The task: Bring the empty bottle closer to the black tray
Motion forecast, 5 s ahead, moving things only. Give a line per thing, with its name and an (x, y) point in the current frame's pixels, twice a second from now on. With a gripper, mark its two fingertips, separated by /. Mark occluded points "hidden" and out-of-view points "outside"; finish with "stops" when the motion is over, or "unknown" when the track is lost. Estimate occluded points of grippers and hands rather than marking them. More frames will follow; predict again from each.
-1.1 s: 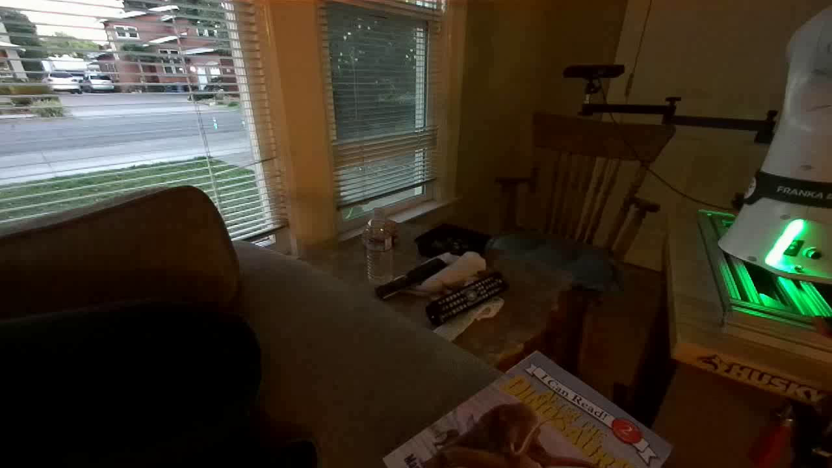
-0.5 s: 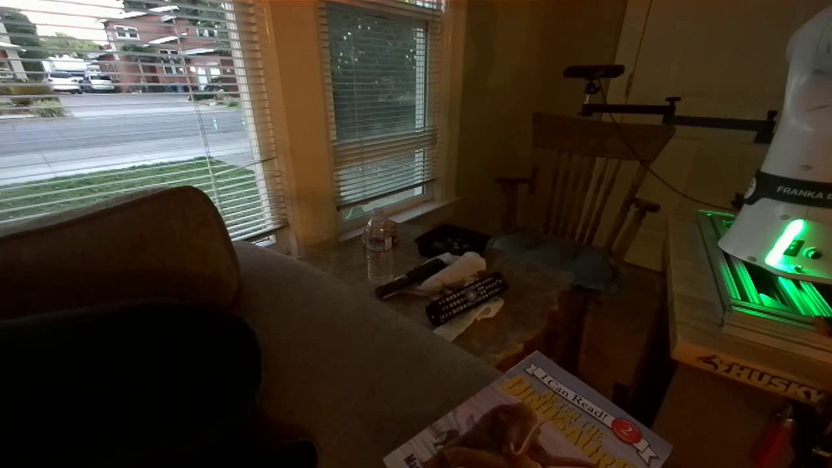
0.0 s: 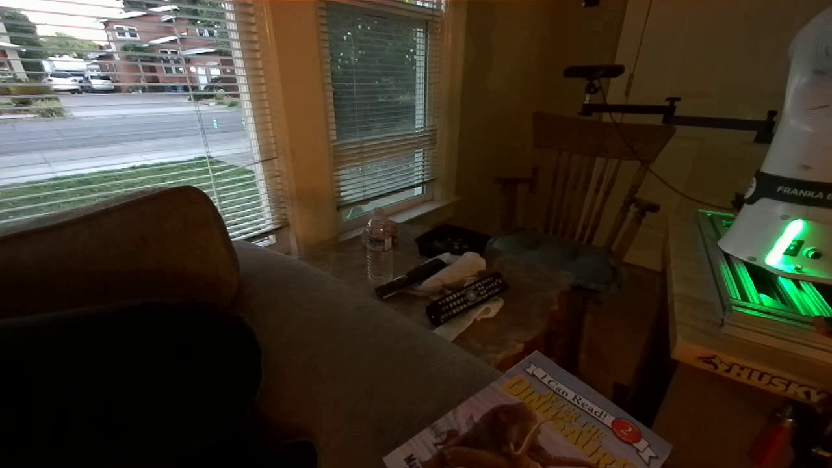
gripper: (589, 4)/outside (512, 61)/(487, 53) (460, 91)/(426, 84) (441, 124)/(405, 118) (439, 127)/(403, 121) (427, 144)/(390, 137) (413, 162)/(376, 156) (402, 179)/(366, 177) (400, 189)/(364, 189) (399, 199)/(363, 200) (396, 206)/(361, 208)

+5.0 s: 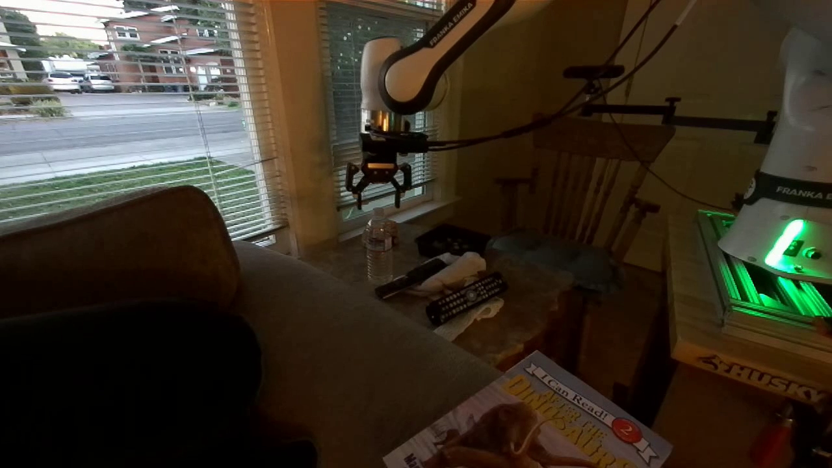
clear plastic water bottle: (380, 248) (378, 248) (377, 236) (378, 219) (378, 201) (395, 190) (418, 181) (426, 183) (428, 190) (421, 199) (420, 208)
gripper: (396, 206)/(361, 208) (385, 212)/(367, 212) (377, 211)/(365, 211) (374, 197)/(362, 197) (379, 162)/(367, 161) (404, 151)/(393, 150) (427, 148)/(417, 146) (439, 152)/(430, 150) (437, 164)/(429, 160) (430, 174)/(423, 171) (430, 181)/(422, 177)

